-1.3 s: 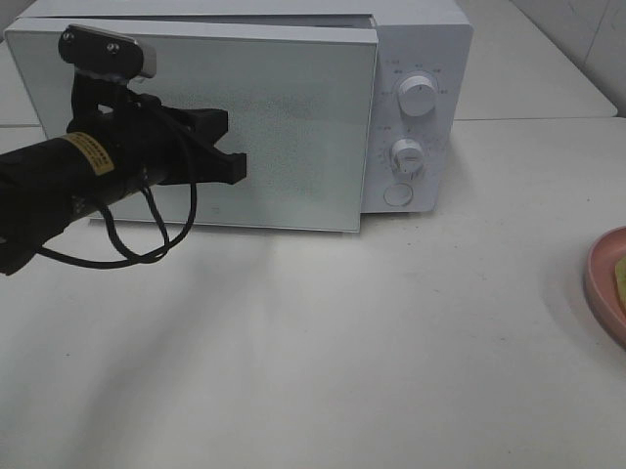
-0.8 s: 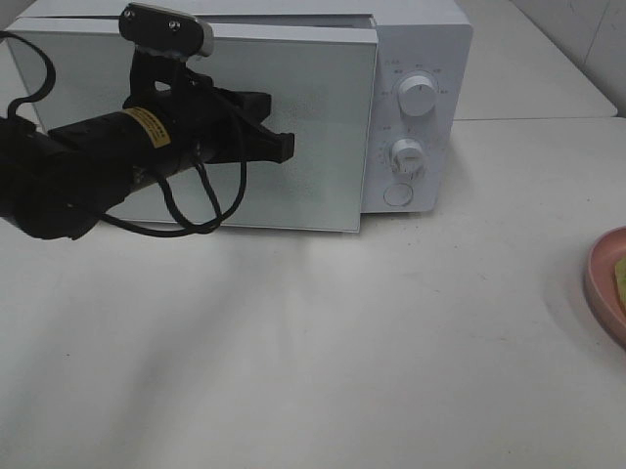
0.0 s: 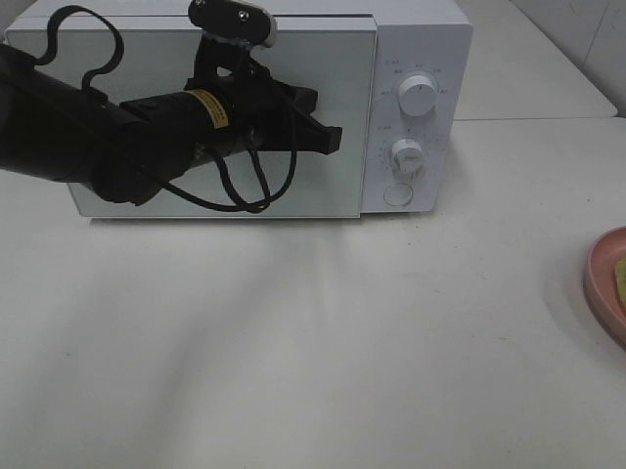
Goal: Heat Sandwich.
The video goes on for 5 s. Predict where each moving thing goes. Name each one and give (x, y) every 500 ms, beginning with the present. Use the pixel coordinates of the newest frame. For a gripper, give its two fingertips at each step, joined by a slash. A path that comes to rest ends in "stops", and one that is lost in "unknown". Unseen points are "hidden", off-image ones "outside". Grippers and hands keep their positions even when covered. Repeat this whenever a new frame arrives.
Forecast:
black robot gripper: (336, 143)/(338, 134) (347, 142)/(349, 134) (339, 141)/(341, 133) (318, 141)/(321, 133) (315, 174)/(321, 164) (286, 220)/(294, 210) (216, 314)/(227, 302) outside outside outside outside

